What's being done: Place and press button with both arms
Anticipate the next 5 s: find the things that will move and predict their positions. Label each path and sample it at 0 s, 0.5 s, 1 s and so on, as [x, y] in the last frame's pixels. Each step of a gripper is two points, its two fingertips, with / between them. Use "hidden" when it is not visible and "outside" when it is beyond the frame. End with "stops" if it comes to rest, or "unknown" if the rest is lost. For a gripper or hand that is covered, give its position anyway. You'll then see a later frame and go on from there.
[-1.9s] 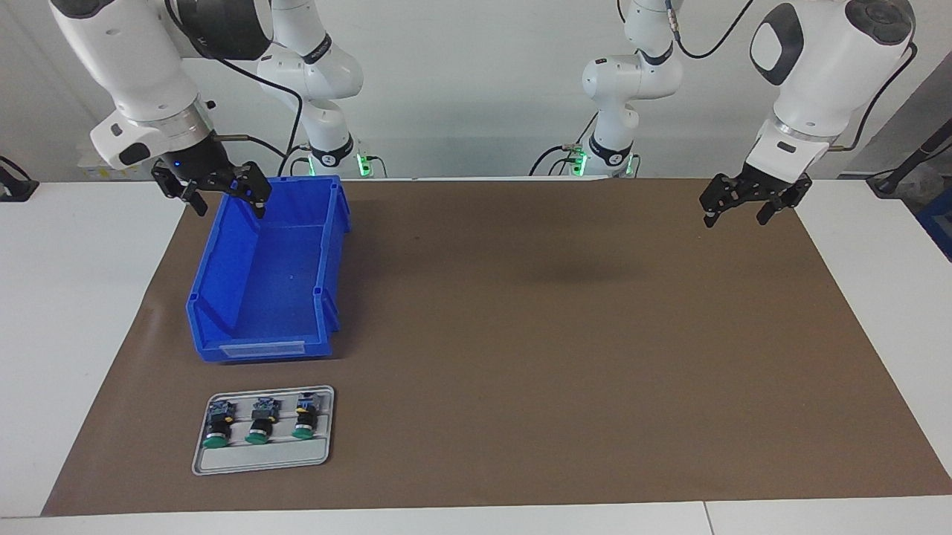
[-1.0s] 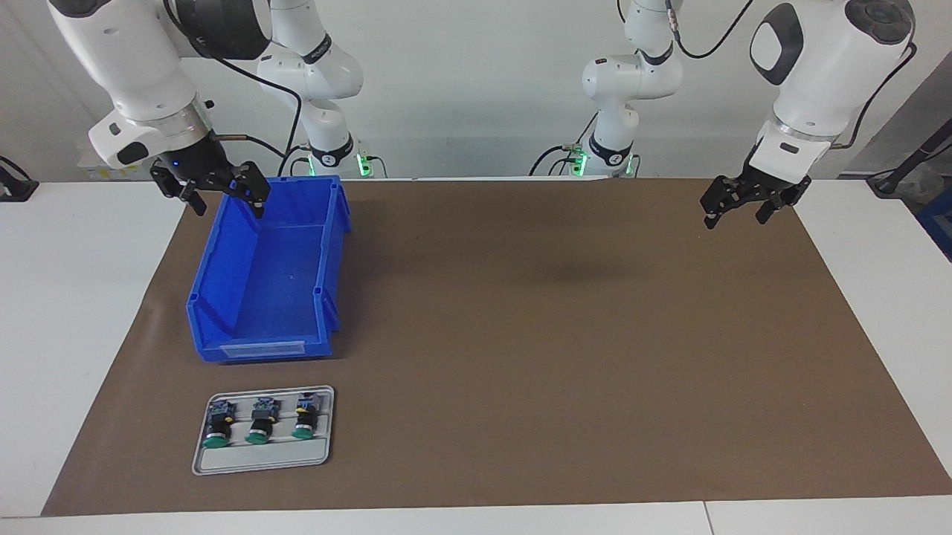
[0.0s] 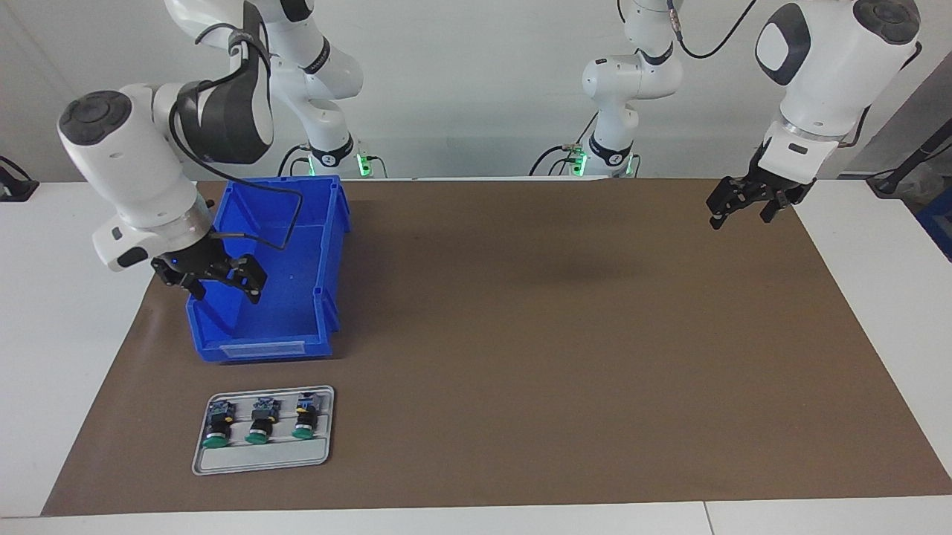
green-capped push button: [262, 421] [262, 421] [262, 421] [262, 421] [261, 421] [256, 419] [255, 405] [295, 374] [369, 345] [443, 316] [505, 293]
robot's right gripper: [203, 295]/[254, 298] [214, 371]/[263, 373] [228, 405]/[274, 405] [230, 414]/[275, 414] [241, 417]/[281, 416] [251, 417]/[272, 417] [243, 400]/[263, 403] [297, 366]/[313, 376] [396, 325]/[405, 341] [471, 293]/[475, 308] [510, 288]/[513, 303]

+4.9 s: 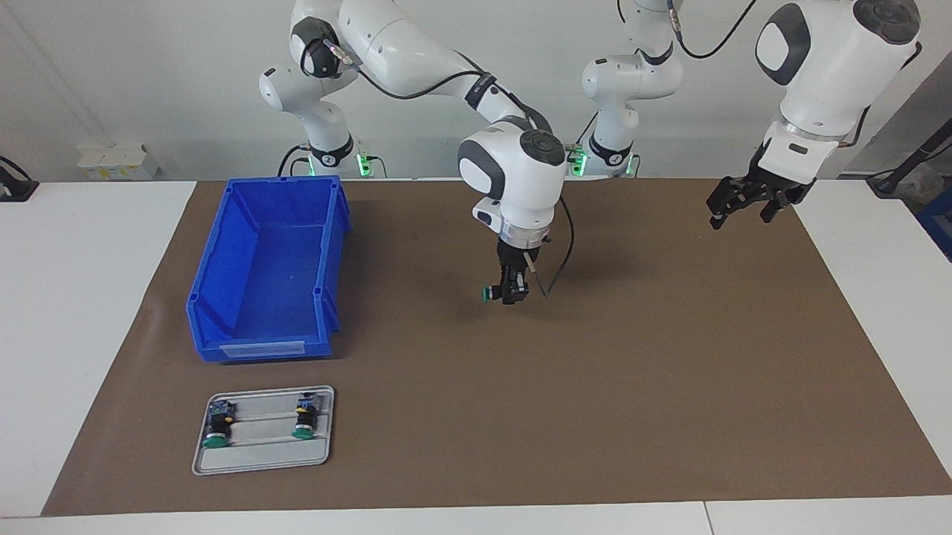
green-capped push button: [501, 293] [520, 296] stops
robot's left gripper: [719, 224]/[766, 217] [719, 224]/[766, 217] [719, 224]/[766, 217] [717, 224]/[764, 217] [688, 225]/[741, 229] [626, 226]/[674, 248] [546, 236]/[574, 268] [538, 245]/[554, 277] [522, 261]/[533, 293] [509, 276]/[520, 308] [507, 284]/[518, 314]
robot's right gripper: [504, 288]/[507, 303] [524, 292]/[526, 306] [527, 295]/[529, 308] [529, 282]/[534, 307] [513, 273]/[518, 304] [442, 258]/[452, 291] [357, 241]/[377, 273] [262, 233]/[300, 254] [221, 237]/[269, 245] [209, 223]/[263, 227] [211, 220]/[265, 222]

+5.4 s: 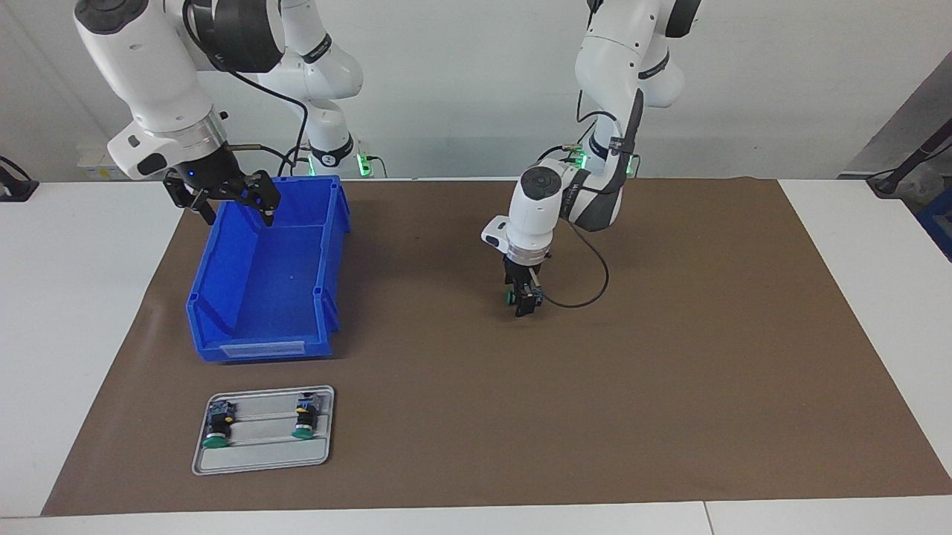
green-capped push button: [524, 297] [524, 298] [525, 298] [545, 300] [576, 302] [595, 301] [589, 293] [583, 286] [568, 284] [547, 287] [539, 287]
robot's left gripper: [509, 286]/[519, 314] [509, 292]/[517, 311] [512, 298]/[516, 309] [521, 308]/[526, 319] [556, 308]/[565, 321] [610, 295]/[619, 310] [607, 283]/[614, 297] [584, 280]/[592, 293] [545, 278]/[553, 291] [538, 283]/[546, 295] [530, 283]/[537, 295]

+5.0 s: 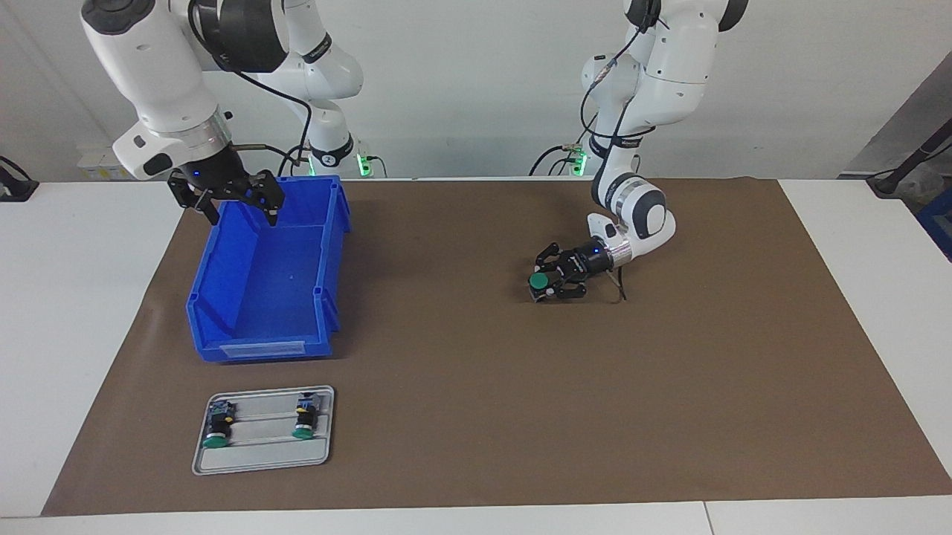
robot's left gripper: [530, 283]/[537, 295] [529, 277]/[544, 301] [530, 272]/[550, 303] [531, 268]/[550, 300] [591, 282]/[614, 310] [653, 292]/[676, 330] [681, 295]/[698, 333] [655, 280]/[679, 313] [612, 265]/[644, 286] [557, 257]/[582, 264] [551, 261]/[551, 261]

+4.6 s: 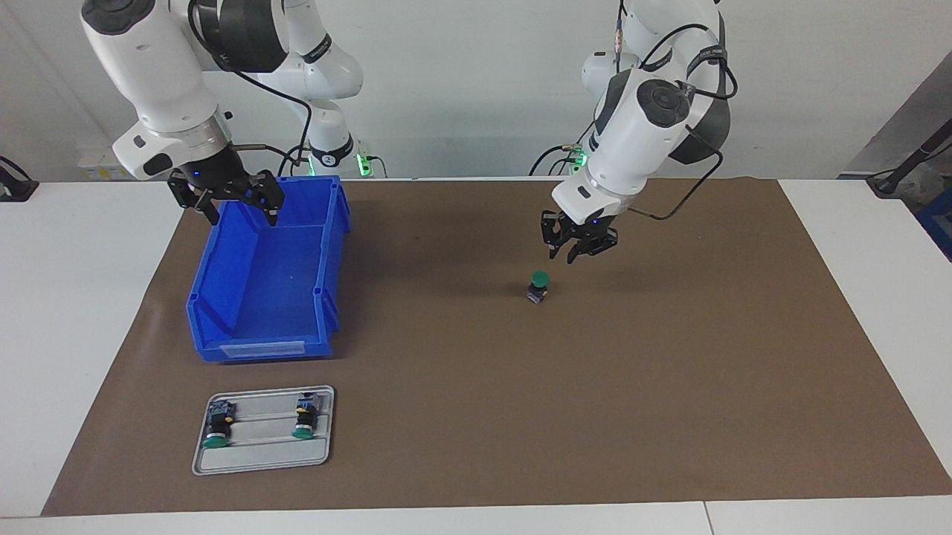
robot's left gripper: [552, 255]/[571, 260] [549, 264]/[550, 264] [546, 272]/[546, 272] [540, 278]/[540, 278] [542, 280]/[542, 280] [589, 277]/[596, 278] [670, 257]/[679, 257] [709, 228]/[726, 228] [702, 219]/[751, 218] [707, 221]/[755, 220] [713, 220]/[763, 219]
robot's right gripper: [218, 220]/[271, 221] [218, 220]/[271, 221] [218, 220]/[271, 221] [218, 220]/[271, 221] [218, 220]/[271, 221] [218, 220]/[271, 221] [214, 217]/[268, 219] [261, 215]/[313, 217] [379, 222]/[425, 229] [471, 241]/[510, 253] [509, 261]/[545, 274]

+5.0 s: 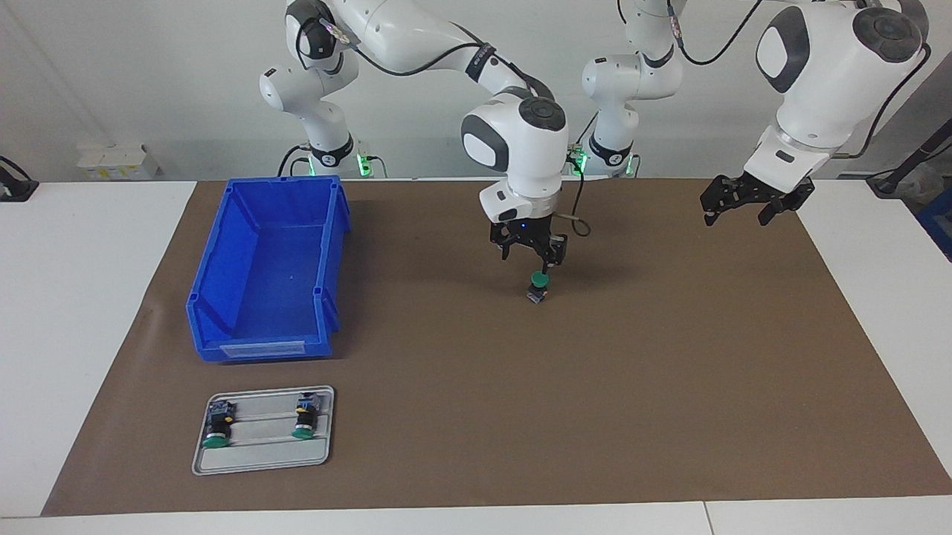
green-capped push button: [538, 287] [538, 287] [538, 287] [538, 287] [498, 283] [446, 277] [368, 268] [282, 259] [261, 270] [267, 292] [273, 313]
robot's right gripper: [507, 259]/[543, 272] [527, 280]/[562, 292] [524, 284]/[557, 294] [524, 286]/[552, 294] [528, 288]/[546, 294] [461, 282]/[480, 290] [346, 261]/[367, 267] [272, 258]/[294, 260] [259, 287]/[282, 285] [267, 315]/[289, 313] [266, 318]/[288, 316]

